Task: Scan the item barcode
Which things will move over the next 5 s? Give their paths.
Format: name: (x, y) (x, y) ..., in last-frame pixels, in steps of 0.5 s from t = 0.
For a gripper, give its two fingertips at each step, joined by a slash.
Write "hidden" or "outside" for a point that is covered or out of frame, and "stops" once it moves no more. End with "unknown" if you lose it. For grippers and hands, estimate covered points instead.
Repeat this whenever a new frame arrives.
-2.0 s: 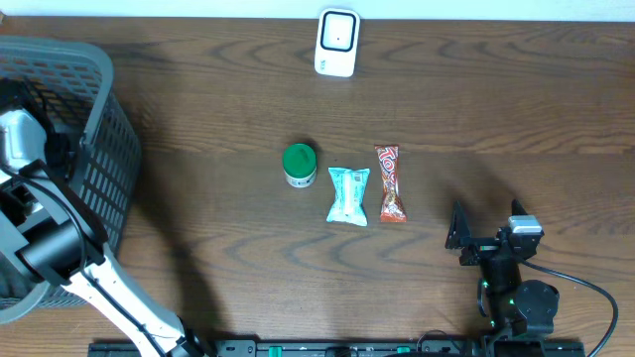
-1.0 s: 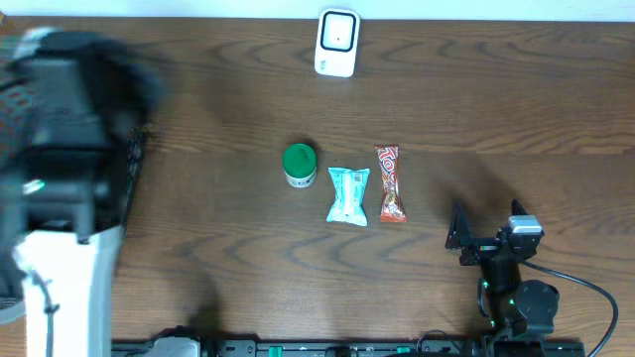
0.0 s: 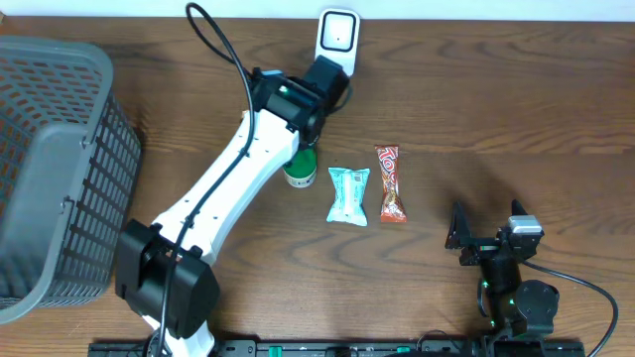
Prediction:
robot's left gripper: (245, 139)/(271, 134) (222, 184)/(244, 175) (249, 193)/(269, 181) (251, 196)/(271, 178) (244, 196)/(275, 163) (164, 151)/(197, 103) (90, 160)/(132, 107) (80, 159)/(122, 104) (58, 173)/(106, 118) (61, 179)/(112, 127) (65, 185)/(117, 134)
robot's right gripper: (456, 202)/(509, 201) (456, 202)/(509, 201) (456, 202)/(509, 201) (456, 202)/(509, 201) (456, 202)/(509, 201) (457, 202)/(510, 201) (471, 193)/(515, 186) (425, 155)/(457, 159) (310, 120)/(347, 117) (297, 121)/(344, 135) (292, 123)/(340, 141)

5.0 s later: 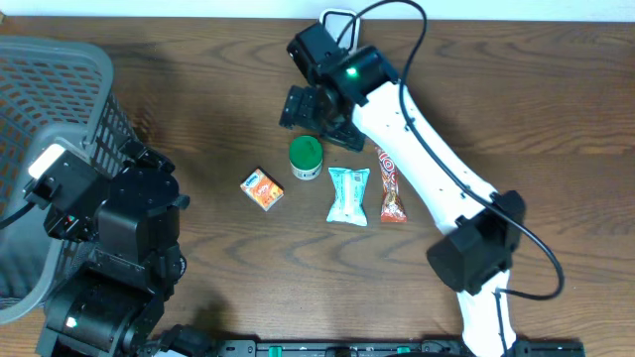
robot's left gripper: (65, 185)/(117, 134) (71, 186)/(123, 136) (72, 188)/(124, 139) (72, 191)/(125, 142) (71, 195)/(125, 146) (71, 196)/(125, 147) (71, 198)/(126, 150) (71, 198)/(126, 150) (70, 203)/(126, 156) stops
robot's right gripper: (292, 123)/(340, 141) (285, 137)/(330, 152) (281, 146)/(326, 157) (282, 151)/(326, 161) (287, 166)/(323, 174) (296, 170)/(323, 176) (302, 169)/(330, 166) (292, 172)/(332, 161) (299, 157)/(342, 149) (294, 155)/(337, 147) (297, 162)/(334, 155)

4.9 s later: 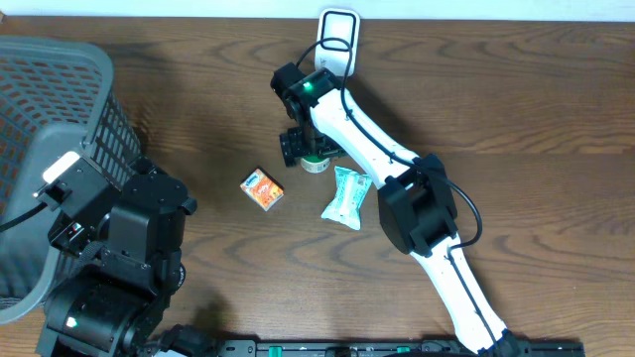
white jar with green lid: (315, 152) (315, 152) (315, 152) (315, 152) (316, 152) (323, 157) (333, 159) (344, 147) (335, 151) (318, 159) (305, 163)
robot's right gripper: (296, 162)/(336, 155) (301, 161)/(330, 156) (296, 163)/(334, 154) (299, 165)/(333, 153) (303, 163)/(328, 153) (305, 175)/(331, 168) (316, 155)/(340, 167) (322, 144)/(342, 162) (315, 147)/(335, 165) (297, 158)/(318, 175) (279, 162)/(303, 178)

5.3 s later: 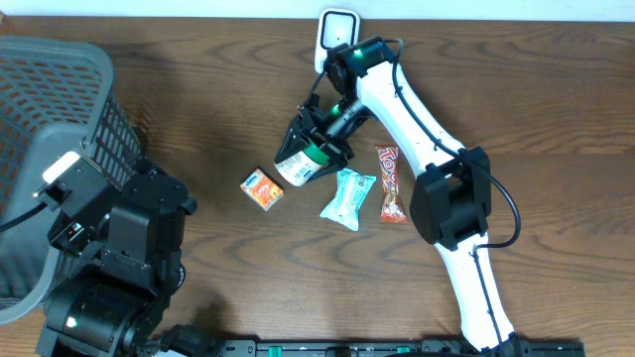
white jar with green lid: (302, 164) (297, 137) hidden hidden hidden hidden hidden (339, 10) (340, 9) hidden (492, 92)
robot's right gripper: (280, 163)/(303, 178) (273, 147)/(294, 154) (315, 29)/(351, 20) outside outside outside outside (318, 8)/(346, 8) (327, 12)/(354, 10) (371, 42)/(402, 35) (482, 86)/(513, 98)

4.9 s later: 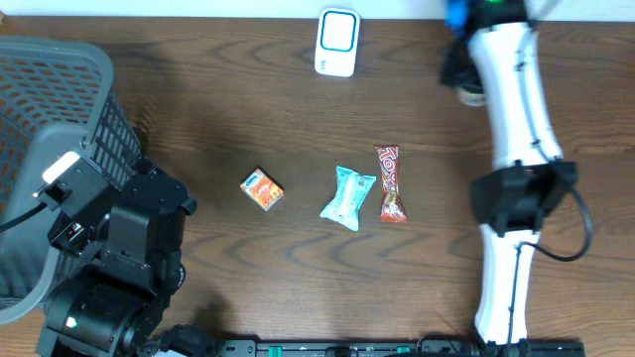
white jar with green lid: (473, 86) (589, 130) (613, 170) (622, 188) (621, 188) hidden (621, 190) stops
robot's right gripper: (464, 85)/(496, 94) (592, 124)/(617, 147) (607, 164)/(629, 187) (620, 176)/outside outside (607, 75)/outside (439, 101)/(483, 122) (385, 154)/(427, 163) (367, 162)/(410, 168) (337, 173)/(383, 176) (338, 184)/(356, 184)

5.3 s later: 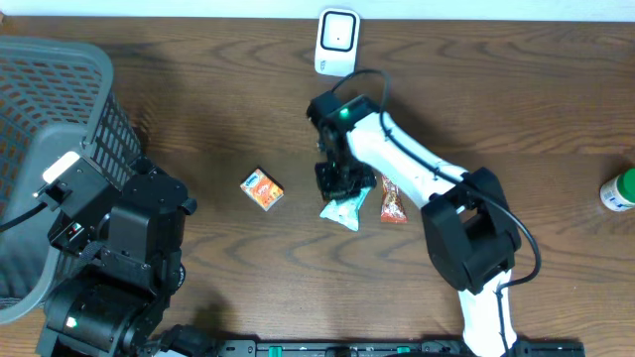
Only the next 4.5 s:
light teal packet: (347, 197) (347, 197) (347, 197) (336, 197) (331, 196) (333, 199) (335, 205) stops
robot's right gripper: (339, 201)/(339, 201) (355, 206)/(355, 206) (372, 192)/(373, 192) (353, 173)/(356, 173) (337, 168)/(337, 168) (335, 190)/(336, 190) (341, 205)/(341, 205) (326, 195)/(363, 187) (332, 221)/(368, 218) (331, 215)/(368, 221)

